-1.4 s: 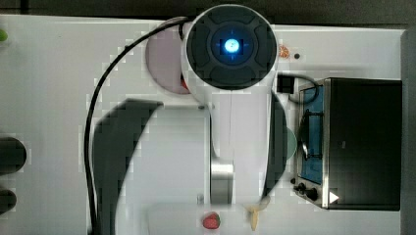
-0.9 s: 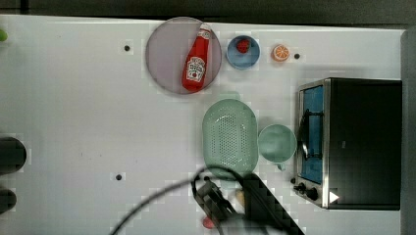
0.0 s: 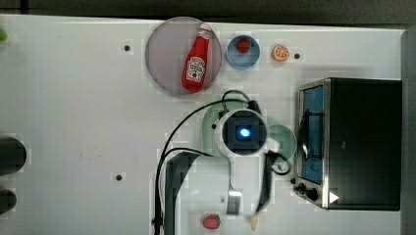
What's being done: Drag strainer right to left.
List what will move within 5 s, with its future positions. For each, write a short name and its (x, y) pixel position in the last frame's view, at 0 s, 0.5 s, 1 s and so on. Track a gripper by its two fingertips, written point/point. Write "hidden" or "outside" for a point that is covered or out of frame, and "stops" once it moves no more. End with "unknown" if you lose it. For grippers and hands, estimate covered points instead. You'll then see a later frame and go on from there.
green oval strainer: (230, 139) (230, 139) (228, 139) (218, 141) (195, 144) (174, 147) (148, 144) (124, 141) (109, 140) (95, 141) (88, 141)
gripper: (233, 158)/(225, 128) (224, 161)/(219, 135) (213, 152)/(212, 126) (199, 156)/(197, 130) (177, 159)/(175, 133) (152, 163)/(151, 136) (131, 162)/(132, 136) (107, 152)/(108, 126) (90, 153)/(91, 127) (80, 152)/(80, 127) (74, 158)/(74, 132)

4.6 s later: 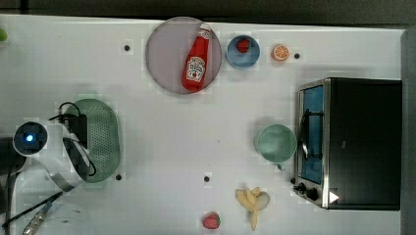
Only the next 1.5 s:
gripper: (75, 154)/(75, 127) (83, 162)/(83, 136) (106, 134)/(97, 102) (216, 128)/(195, 85)

